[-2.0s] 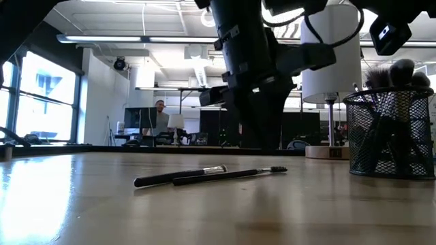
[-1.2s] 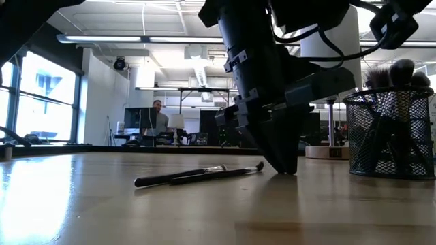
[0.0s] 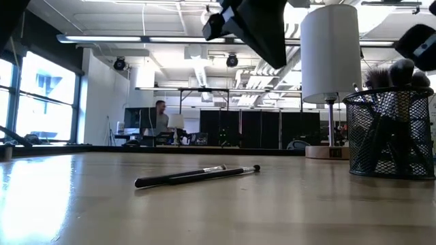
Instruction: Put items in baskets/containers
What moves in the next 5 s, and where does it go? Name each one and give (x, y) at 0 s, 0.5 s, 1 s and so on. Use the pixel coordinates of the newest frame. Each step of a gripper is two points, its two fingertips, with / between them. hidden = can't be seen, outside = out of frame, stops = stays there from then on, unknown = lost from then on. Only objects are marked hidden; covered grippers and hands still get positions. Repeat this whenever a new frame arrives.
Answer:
thin black spoolie brush: (214, 174) (214, 174) (214, 174) (214, 174) (214, 174) (209, 173) (230, 142) (310, 59) (370, 22) (374, 71) (375, 108)
black makeup brush with silver ferrule: (181, 176) (181, 176) (181, 176) (181, 176) (180, 175) (172, 174) (148, 169) (121, 165) (110, 163) (107, 162) (106, 162)
robot's left gripper: (277, 69)/(277, 69) (239, 81)/(239, 81) (311, 72)/(322, 62) (249, 116)/(267, 110) (246, 144)/(265, 141) (230, 187)/(248, 189) (245, 171)/(245, 171) outside outside (378, 29)/(378, 29) (376, 32)/(387, 21)
robot's right gripper: outside outside outside outside (407, 4)/(407, 4) (406, 5)/(406, 5) (406, 5)/(406, 5) (406, 6)/(406, 6) (406, 4)/(406, 4) (405, 4)/(405, 4) (397, 9)/(397, 9)

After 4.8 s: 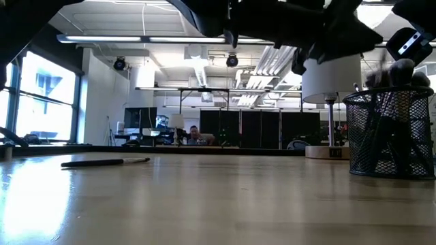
thin black spoolie brush: (377, 101) (372, 118) (371, 121) stops
robot's left gripper: (377, 40)/(384, 34) (324, 29)/(332, 19) (198, 56)/(200, 55) (157, 123)/(157, 123) (142, 108)/(142, 108) (159, 128)/(159, 128) (160, 131)/(165, 130) (149, 162)/(154, 162) (144, 163)/(149, 163) (150, 145)/(155, 146) (134, 143)/(141, 144)
robot's right gripper: (398, 8)/(398, 8) (397, 9)/(397, 9) (381, 17)/(381, 17) (360, 25)/(360, 25) (356, 28)/(356, 28) (356, 27)/(356, 27) (356, 27)/(356, 27) (356, 27)/(356, 27) (356, 27)/(356, 27) (357, 26)/(357, 26) (358, 23)/(358, 23)

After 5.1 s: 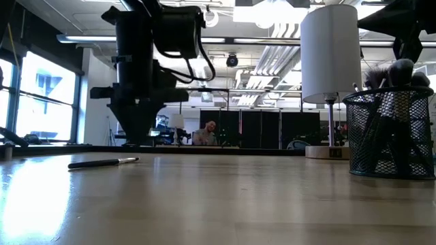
black makeup brush with silver ferrule: (104, 163) (101, 163) (103, 162) (104, 162) (104, 162) (104, 162) (104, 162) (105, 162) (120, 160) (250, 65) (353, 40)
robot's left gripper: (134, 142)/(141, 144) (131, 168)/(137, 170) (160, 170)/(160, 170) (208, 85)/(208, 85) (183, 95)/(189, 93) (162, 151)/(168, 153) (155, 158)/(159, 161) (147, 172)/(150, 175) (151, 172)/(151, 172) (280, 61)/(280, 61) outside
robot's right gripper: (358, 23)/(358, 23) (359, 19)/(359, 19) (365, 11)/(365, 11) (377, 4)/(377, 4) (380, 3)/(380, 3) (372, 11)/(372, 11) (366, 17)/(366, 17) (366, 17)/(366, 17) (367, 16)/(367, 16) (368, 16)/(368, 16) (378, 5)/(378, 5)

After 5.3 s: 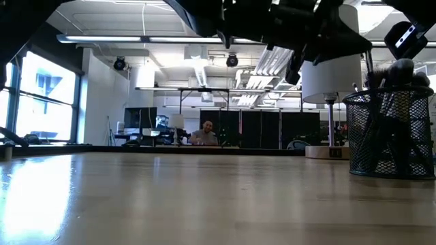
black makeup brush with silver ferrule: (372, 90) (362, 119) (360, 125) stops
robot's left gripper: (374, 40)/(374, 40) (371, 48)/(379, 39) outside (301, 17)/(301, 17) (249, 38)/(249, 38) (220, 45)/(220, 45) (219, 44)/(219, 44) (218, 41)/(218, 41) (183, 48)/(183, 48) (133, 60)/(133, 60) (112, 40)/(112, 40)
robot's right gripper: outside (385, 1)/(385, 1) (361, 42)/(361, 42) (339, 36)/(339, 36) (345, 40)/(345, 40) (343, 44)/(343, 44) (344, 59)/(344, 59) (341, 58)/(341, 58) stops

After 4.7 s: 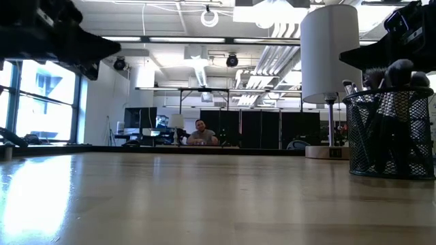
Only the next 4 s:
robot's left gripper: (123, 47)/(123, 47) (107, 58)/(107, 58) (102, 58)/(102, 58) stops

